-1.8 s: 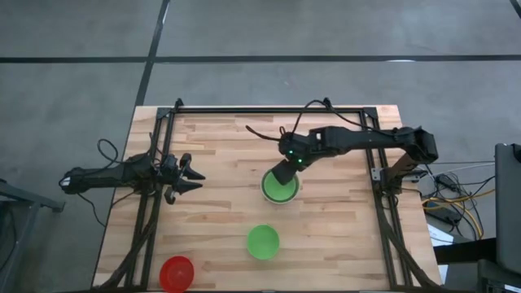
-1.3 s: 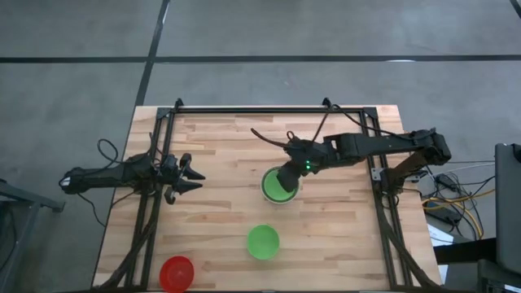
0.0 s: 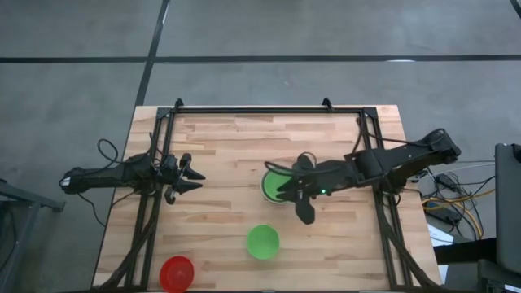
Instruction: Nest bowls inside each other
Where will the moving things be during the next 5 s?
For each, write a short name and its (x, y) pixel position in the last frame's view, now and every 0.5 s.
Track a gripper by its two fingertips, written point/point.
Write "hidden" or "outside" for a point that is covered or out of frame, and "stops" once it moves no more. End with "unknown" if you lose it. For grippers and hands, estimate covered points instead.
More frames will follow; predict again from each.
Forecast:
robot's right gripper: (277, 197)/(278, 192) (291, 204)/(291, 199) (299, 208)/(299, 203) (301, 213)/(301, 209) (301, 220)/(302, 217) (292, 230)/(294, 226) (282, 238)/(285, 234) (281, 238)/(284, 235) (280, 240)/(284, 236) (278, 243)/(283, 239) (275, 243)/(281, 239)

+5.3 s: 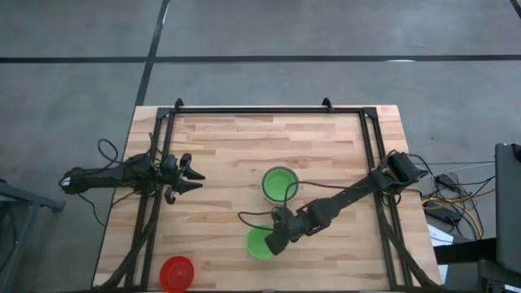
green bowl: (263, 242) (263, 242) (265, 249) (265, 249) (265, 248) (265, 248) (264, 247) (268, 232) (275, 217) (284, 206) (288, 198)
robot's right gripper: (275, 243)/(281, 239) (274, 244)/(279, 241) (275, 242)/(276, 241) (276, 241)/(276, 241) (275, 241)/(275, 241) (274, 241)/(274, 241) (274, 240)/(274, 240) (279, 225)/(279, 225) (287, 207)/(287, 207) (295, 194)/(295, 194) (298, 187)/(298, 187)

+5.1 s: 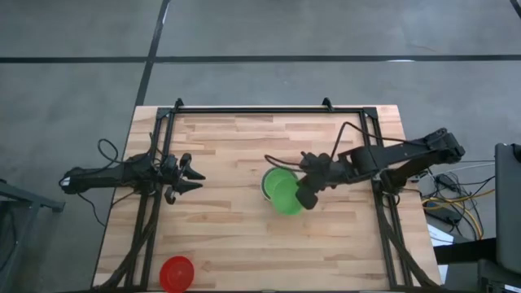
green bowl: (288, 196) (281, 181) (280, 179) (281, 180) (282, 179) (282, 181) (281, 183) stops
robot's right gripper: (298, 184)/(298, 184) (290, 170)/(290, 170) (289, 169)/(289, 168) (291, 172)/(291, 172) (293, 172)/(293, 172) (292, 174)/(292, 174) (291, 179)/(291, 179) (292, 180)/(293, 180) (291, 180)/(291, 180) (289, 181)/(292, 180) (287, 179)/(291, 178)

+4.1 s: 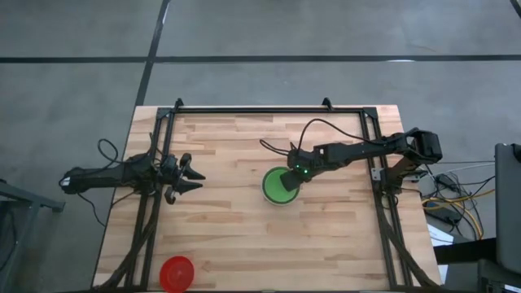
robot's right gripper: (291, 181)/(291, 181) (289, 181)/(293, 180) (287, 179)/(291, 177) (287, 178)/(291, 177) (286, 176)/(290, 174) (283, 168)/(288, 165) (285, 160)/(289, 156) (292, 155)/(297, 151) (302, 157)/(305, 152) (313, 165)/(316, 160) (323, 171)/(323, 165)

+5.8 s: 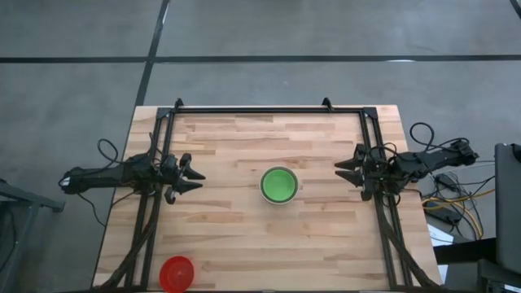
robot's left gripper: (204, 178)/(201, 185) (204, 178)/(201, 185) (204, 178)/(201, 185) (204, 178)/(201, 185) (204, 178)/(201, 185) (204, 178)/(201, 185) (204, 178)/(201, 185) (199, 175)/(196, 182) (184, 162)/(182, 169) (185, 162)/(184, 168) (168, 181)/(166, 188)

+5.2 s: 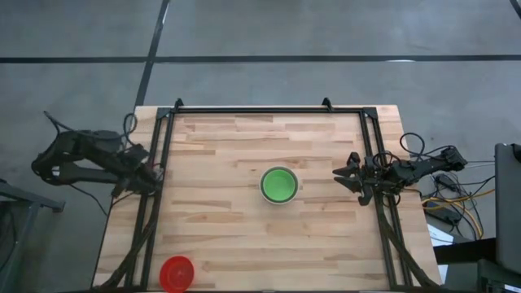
robot's left gripper: (161, 184)/(158, 190) (149, 175)/(143, 182) (156, 172)/(150, 180) (174, 177)/(168, 186) (190, 191)/(184, 201) (195, 216)/(189, 226) (186, 239)/(179, 248) (178, 250)/(171, 259) (178, 252)/(172, 260) (179, 257)/(174, 265) (180, 260)/(176, 268)

